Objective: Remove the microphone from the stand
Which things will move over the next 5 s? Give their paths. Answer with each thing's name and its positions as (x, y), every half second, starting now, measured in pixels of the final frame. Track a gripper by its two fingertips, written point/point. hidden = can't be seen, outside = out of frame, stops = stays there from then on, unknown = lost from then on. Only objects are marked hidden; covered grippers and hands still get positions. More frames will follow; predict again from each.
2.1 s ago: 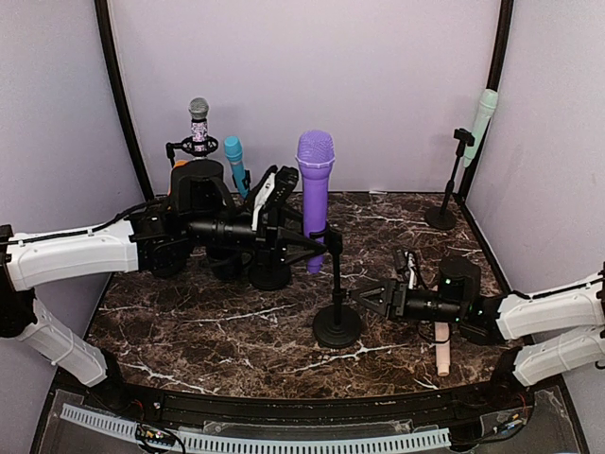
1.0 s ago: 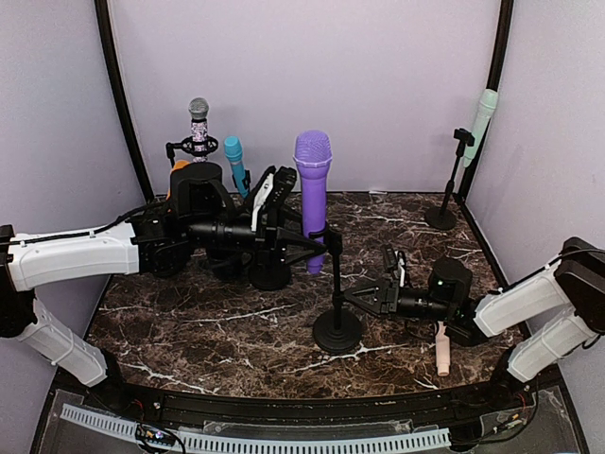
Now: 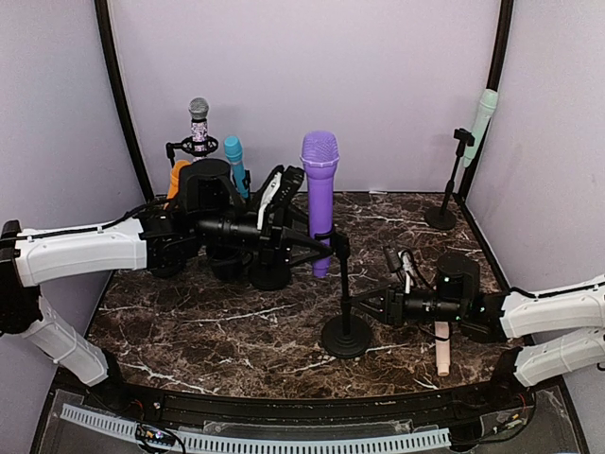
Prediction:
purple microphone: (320, 200) (325, 200) (325, 200) (326, 200) (328, 199) (330, 199) (331, 198) (331, 198) (327, 195) (316, 191) (309, 186)
black microphone stand: (344, 305) (337, 306) (337, 306) (337, 306) (337, 306) (338, 305) (338, 305) (338, 304) (336, 303) (329, 301) (320, 297)
left gripper: (334, 251)/(330, 242) (336, 252)/(333, 243) (336, 252)/(333, 243) (336, 252)/(333, 243) (337, 251)/(334, 243) (339, 251)/(336, 242) (339, 250)/(337, 241) (339, 249)/(336, 240) (334, 246)/(333, 238) (325, 241)/(324, 232) (317, 234)/(316, 226)
right gripper: (352, 302)/(352, 298) (343, 306)/(344, 302) (355, 298)/(356, 292) (365, 300)/(368, 292) (351, 312)/(361, 297) (350, 311)/(357, 298) (349, 309)/(354, 299) (347, 306)/(349, 301) (341, 304)/(344, 300) (333, 303)/(336, 298) (325, 300)/(328, 295)

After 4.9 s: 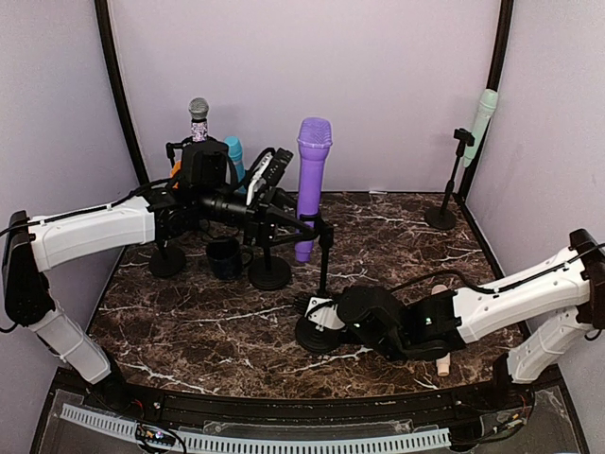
purple microphone: (309, 186) (307, 187) (304, 188) (301, 190) (299, 191) stops
left gripper: (318, 234)/(317, 226) (315, 235)/(314, 227) (312, 237)/(312, 228) (310, 239)/(310, 230) (308, 240)/(308, 231) (308, 240)/(308, 231) (308, 240)/(308, 231) (307, 240)/(307, 231) (308, 241)/(308, 232) stops
right gripper: (324, 300)/(327, 295) (335, 296)/(346, 284) (345, 293)/(362, 275) (352, 296)/(356, 278) (352, 299)/(345, 280) (337, 299)/(331, 283) (329, 298)/(327, 288) (329, 297)/(329, 289) (330, 299)/(330, 289) (324, 303)/(323, 294) (318, 306)/(317, 298)

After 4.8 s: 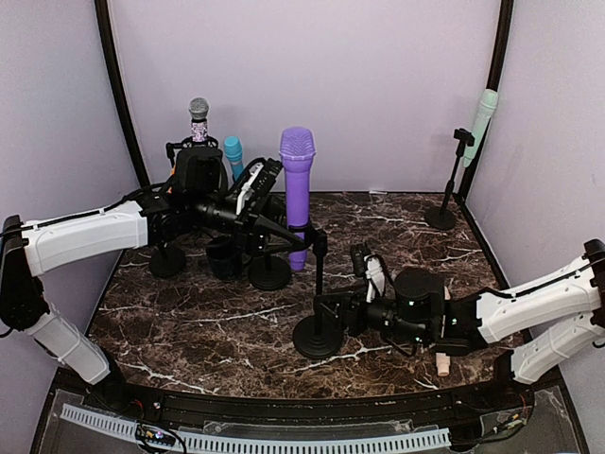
right gripper: (317, 306)/(316, 298) (321, 306)/(321, 299) (326, 306)/(326, 300) (326, 307)/(326, 303) (325, 309)/(325, 304) (326, 310)/(326, 305) (323, 309)/(324, 303) (318, 306)/(320, 301) (314, 305)/(318, 300) (316, 305)/(319, 300) (342, 304)/(343, 299)

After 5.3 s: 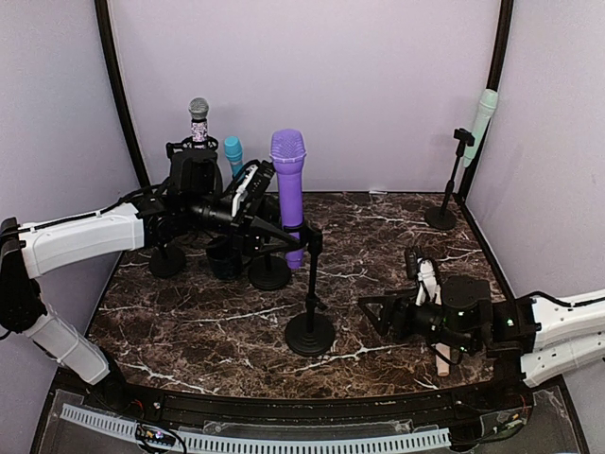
purple microphone: (290, 195) (290, 195) (290, 195) (290, 195) (290, 195) (290, 195) (290, 196) (289, 198) (287, 210) (283, 233) (279, 255)
black microphone stand: (310, 300) (310, 300) (310, 300) (310, 300) (309, 300) (309, 300) (309, 301) (308, 303) (308, 307) (307, 315) (306, 323)
left gripper: (302, 245)/(302, 236) (302, 245)/(302, 236) (302, 245)/(302, 236) (302, 245)/(302, 236) (302, 245)/(302, 236) (302, 246)/(302, 236) (302, 247)/(302, 237) (301, 248)/(301, 239) (294, 254)/(293, 241) (281, 265)/(278, 243) (268, 274)/(264, 245)
right gripper: (359, 304)/(359, 299) (347, 305)/(346, 300) (333, 304)/(332, 299) (321, 304)/(321, 299) (317, 304)/(317, 298) (318, 304)/(317, 298) (317, 306)/(317, 300) (311, 312)/(315, 303) (310, 314)/(322, 300) (317, 307)/(338, 291) (325, 301)/(354, 283)

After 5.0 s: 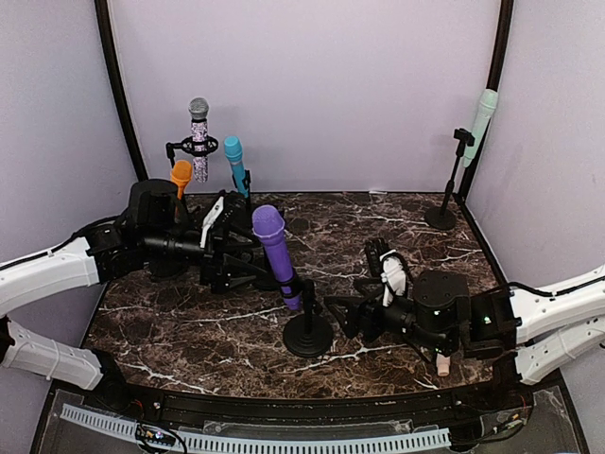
left gripper: (268, 275)/(264, 246) (269, 250)/(260, 232) (278, 240)/(268, 221) (282, 236)/(275, 221) (282, 231)/(275, 220) (284, 229)/(277, 218) (286, 226)/(279, 216) (289, 223)/(281, 214) (289, 222)/(282, 212) (286, 221)/(280, 211) (284, 220)/(278, 211)
right gripper: (324, 301)/(354, 283) (331, 305)/(359, 290) (323, 307)/(348, 293) (310, 304)/(329, 290) (304, 297)/(313, 285) (300, 295)/(306, 284) (301, 292)/(307, 283) (298, 292)/(304, 283) (296, 291)/(302, 283) stops

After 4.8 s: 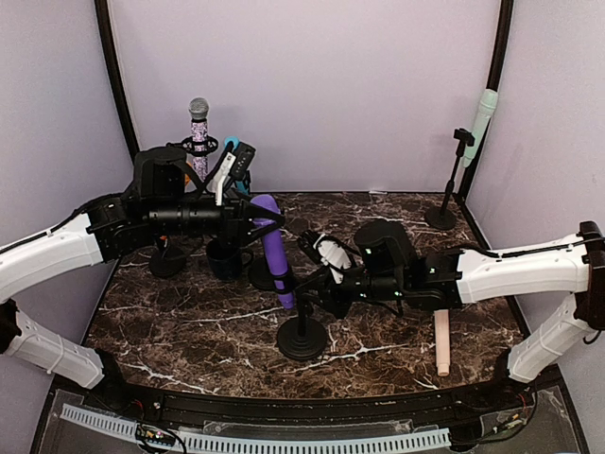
black microphone stand: (301, 323) (296, 323) (292, 325) (292, 326) (293, 326) (290, 326) (287, 325) (292, 328) (296, 333) stops
left gripper: (285, 220)/(279, 211) (284, 221)/(277, 211) (285, 222)/(278, 212) (285, 219)/(278, 209) (284, 216)/(278, 206) (276, 220)/(270, 210) (278, 217)/(272, 207) (278, 219)/(272, 209) (270, 229)/(265, 217) (270, 251)/(261, 234) (278, 248)/(268, 236)
right gripper: (295, 291)/(301, 283) (292, 291)/(297, 282) (288, 295)/(294, 286) (286, 295)/(291, 286) (286, 295)/(292, 287) (282, 294)/(288, 286) (280, 294)/(286, 285) (285, 296)/(291, 288) (289, 301)/(295, 293) stops

